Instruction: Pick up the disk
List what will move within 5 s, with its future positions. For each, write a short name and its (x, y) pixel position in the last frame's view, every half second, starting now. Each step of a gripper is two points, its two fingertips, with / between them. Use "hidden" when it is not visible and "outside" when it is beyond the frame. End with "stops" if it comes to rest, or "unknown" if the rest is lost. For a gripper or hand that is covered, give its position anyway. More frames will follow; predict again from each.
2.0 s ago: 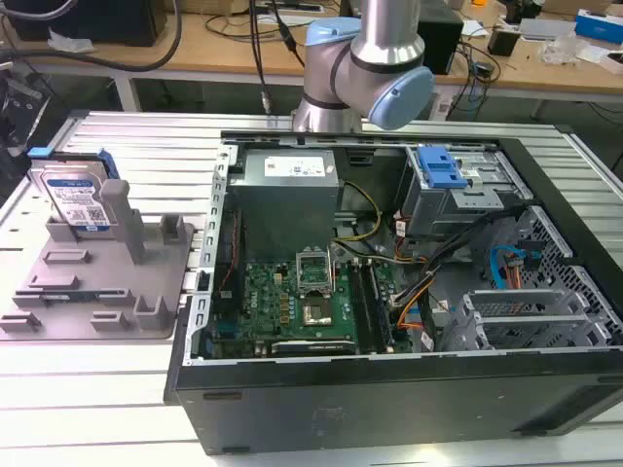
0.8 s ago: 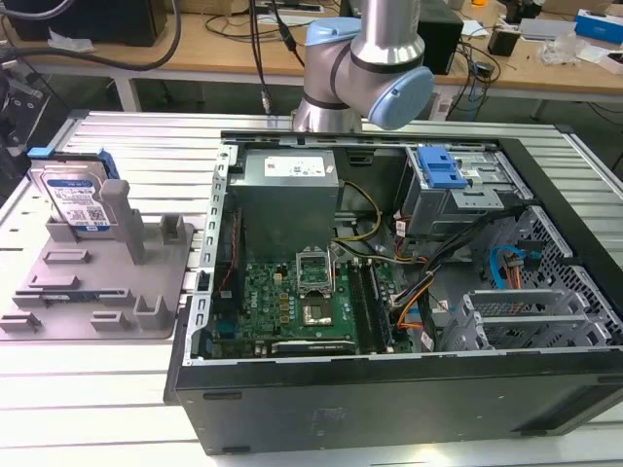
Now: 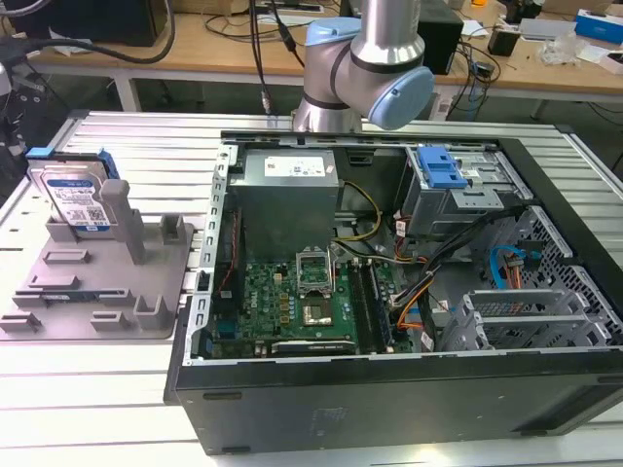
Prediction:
black two-finger gripper: (26, 170)/(13, 180) (27, 171)/(12, 181) (27, 172)/(12, 181) (27, 173)/(12, 182) (30, 172)/(12, 183) (36, 168)/(13, 184) (44, 163)/(13, 186) (47, 162)/(12, 189) (48, 162)/(12, 192) (46, 162)/(13, 194) (43, 163)/(16, 195)

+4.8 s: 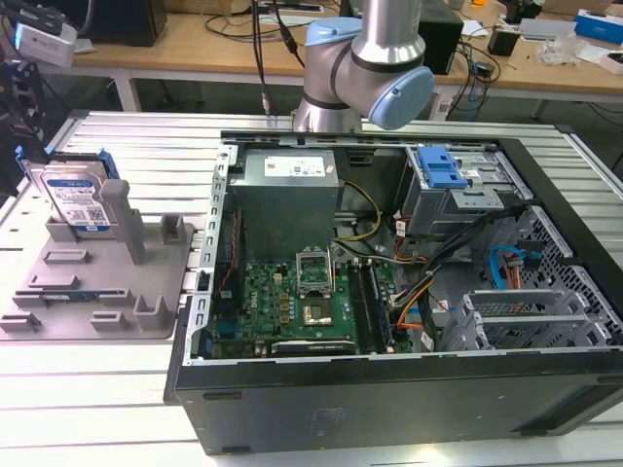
black two-finger gripper: (44, 162)/(15, 195) (42, 164)/(19, 196) (41, 165)/(20, 197) (40, 165)/(23, 193) (33, 161)/(31, 172) (27, 158)/(40, 150) (24, 156)/(45, 137) (25, 157)/(46, 138) (26, 159)/(47, 138) stops

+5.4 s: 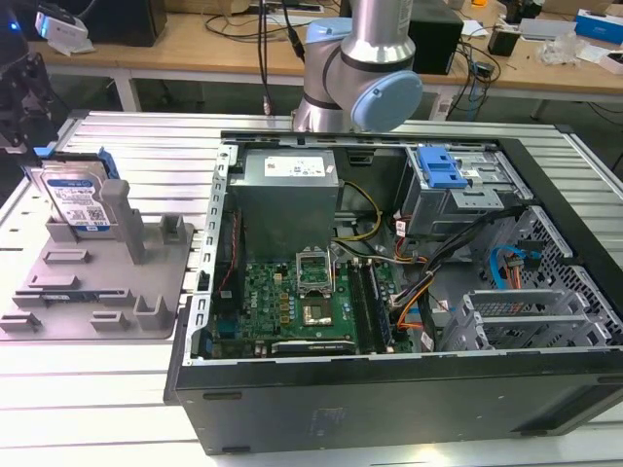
black two-finger gripper: (31, 164)/(52, 142) (33, 168)/(53, 145) (35, 171)/(55, 148) (36, 175)/(55, 150) (36, 177)/(56, 153) (37, 178)/(56, 154) stops

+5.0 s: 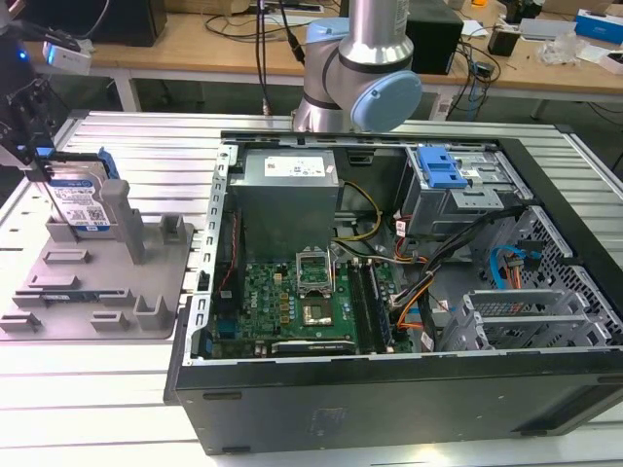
hard disk in blue caddy: (77, 193) (77, 193) (77, 193) (77, 193) (77, 193) (77, 193) (77, 193) (77, 193) (74, 184) (68, 170) (60, 153)
black two-finger gripper: (41, 181)/(58, 158) (41, 181)/(58, 158) (42, 181)/(58, 159) (43, 183)/(58, 159) (43, 183)/(58, 160) (43, 183)/(58, 161) (45, 182)/(55, 163) (46, 182)/(54, 164) (40, 173)/(49, 155) (31, 156)/(40, 138) (19, 134)/(28, 116)

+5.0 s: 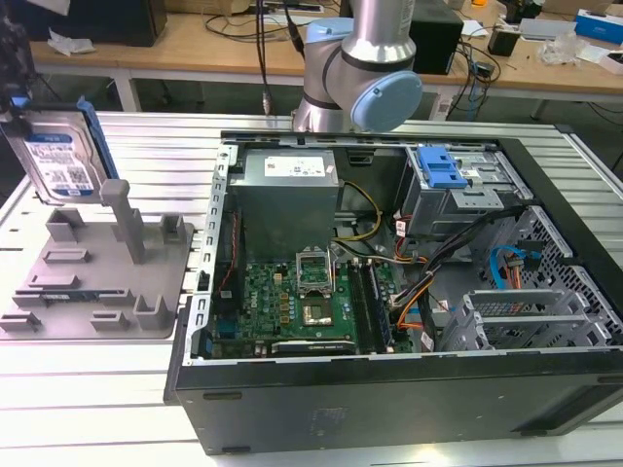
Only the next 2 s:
hard disk in blue caddy: (60, 153) (54, 139) (48, 123) (36, 97) (25, 74)
black two-finger gripper: (19, 134)/(28, 116) (10, 118)/(20, 100) (2, 99)/(11, 81) outside outside

